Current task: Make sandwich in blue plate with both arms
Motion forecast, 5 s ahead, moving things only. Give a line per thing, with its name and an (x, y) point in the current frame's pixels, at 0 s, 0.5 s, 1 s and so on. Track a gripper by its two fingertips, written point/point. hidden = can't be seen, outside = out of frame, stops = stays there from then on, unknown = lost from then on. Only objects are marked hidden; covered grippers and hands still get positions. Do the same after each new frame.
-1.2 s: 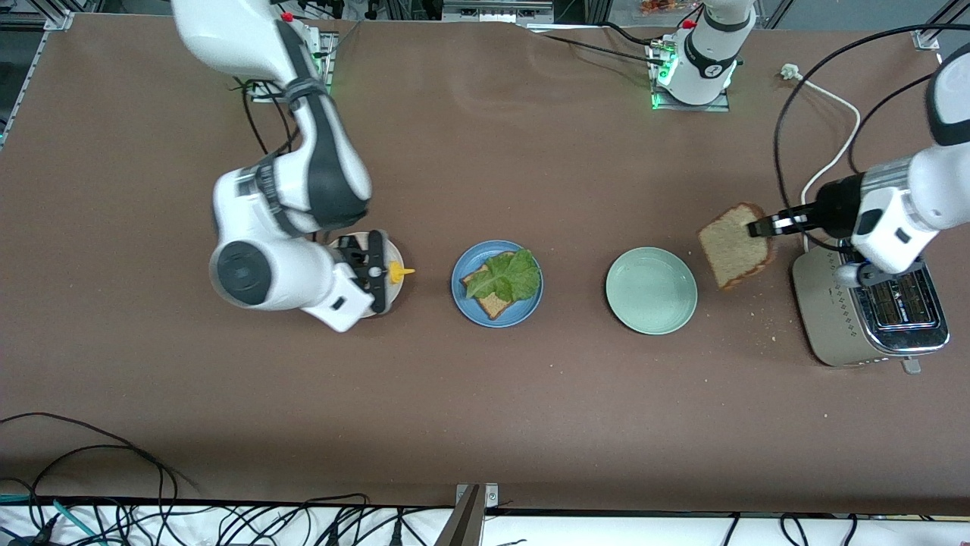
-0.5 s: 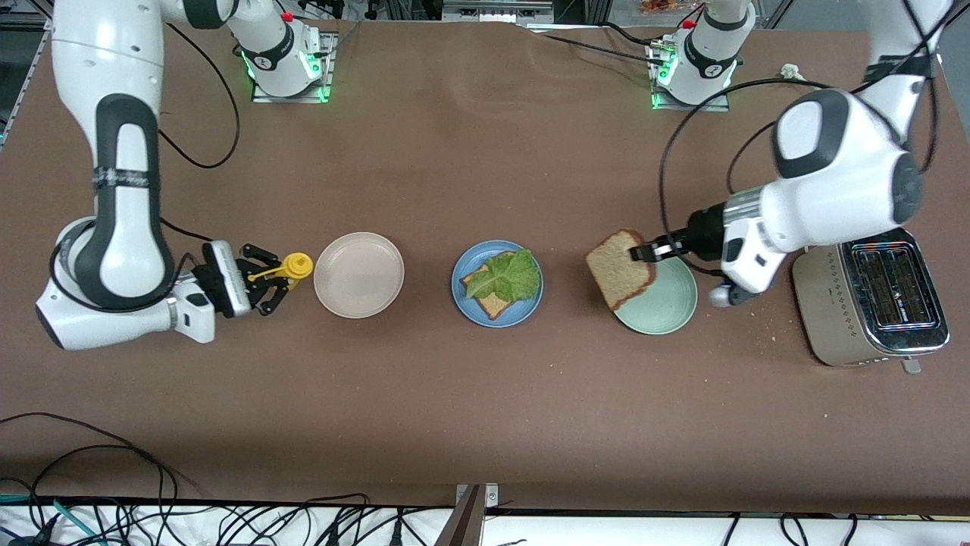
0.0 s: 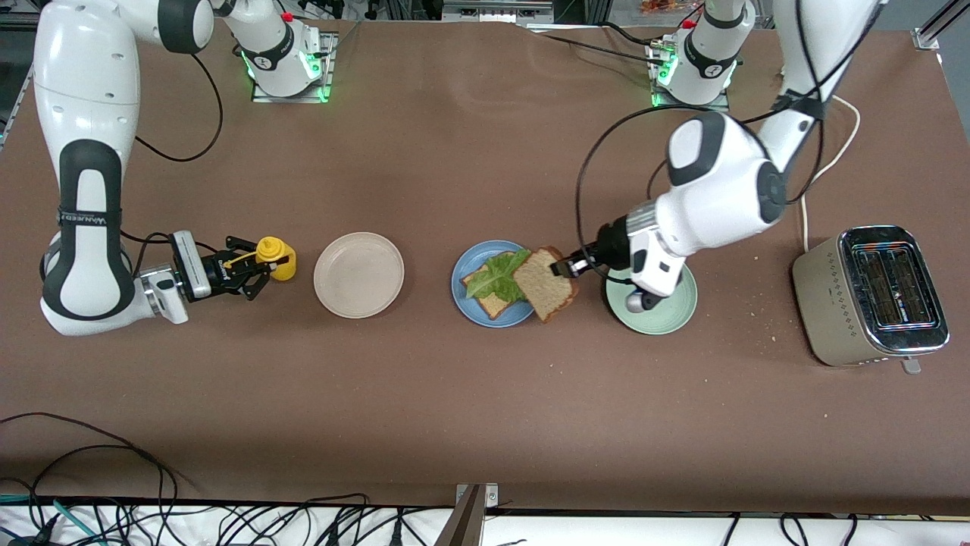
slice of brown bread: (544, 284) (516, 282) (489, 281) (481, 278) (482, 276) (486, 277) stops
robot's left gripper: (550, 268)/(553, 267) (504, 263)/(507, 262) (485, 263)/(488, 262) (487, 265)/(489, 263) (486, 260)/(489, 258) (495, 263)/(498, 260) (502, 263)/(509, 258) (503, 261)/(519, 251) (509, 252)/(539, 236) (568, 259)/(604, 244) (647, 275)/(687, 264)
robot's right gripper: (288, 256)/(287, 253) (288, 257)/(287, 254) (289, 262)/(288, 260) (273, 281)/(269, 255) (212, 284)/(210, 245) (177, 287)/(177, 247) (145, 282)/(143, 246) (137, 273)/(137, 242) (108, 248)/(126, 228) (93, 218)/(134, 212) (92, 205)/(147, 210)

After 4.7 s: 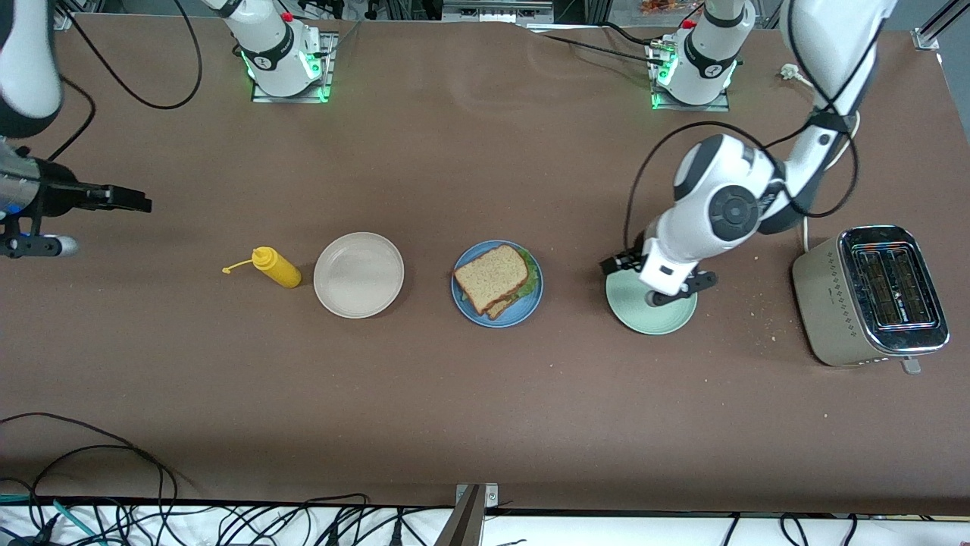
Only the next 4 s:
robot's left gripper: (608, 267)/(646, 253) (688, 275)/(732, 266) (750, 261)/(803, 255) (789, 248)/(845, 241) (806, 249)/(862, 242) (809, 249)/(865, 242) (810, 248)/(867, 242) (799, 246)/(854, 241) (800, 250)/(855, 246)
robot's right gripper: (96, 205)/(146, 207) (69, 196)/(124, 202) (92, 182)/(147, 186) stops

